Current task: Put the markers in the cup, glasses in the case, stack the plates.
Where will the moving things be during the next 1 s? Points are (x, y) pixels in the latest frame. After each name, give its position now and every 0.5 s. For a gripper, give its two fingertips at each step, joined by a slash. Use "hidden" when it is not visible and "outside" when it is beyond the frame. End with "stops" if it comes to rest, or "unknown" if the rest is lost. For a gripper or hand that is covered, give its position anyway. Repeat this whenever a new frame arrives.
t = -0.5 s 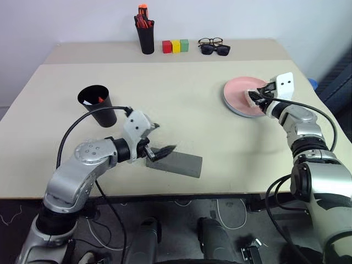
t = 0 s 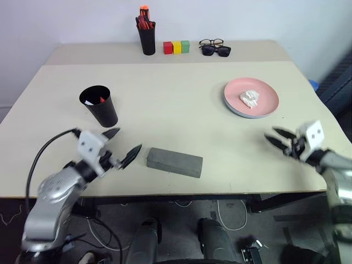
left gripper: (120, 128)/(142, 144) (103, 149)/(125, 167) (96, 150)/(120, 165)
right gripper: (264, 135)/(272, 128) (285, 158)/(293, 150) (282, 147)/(290, 139)

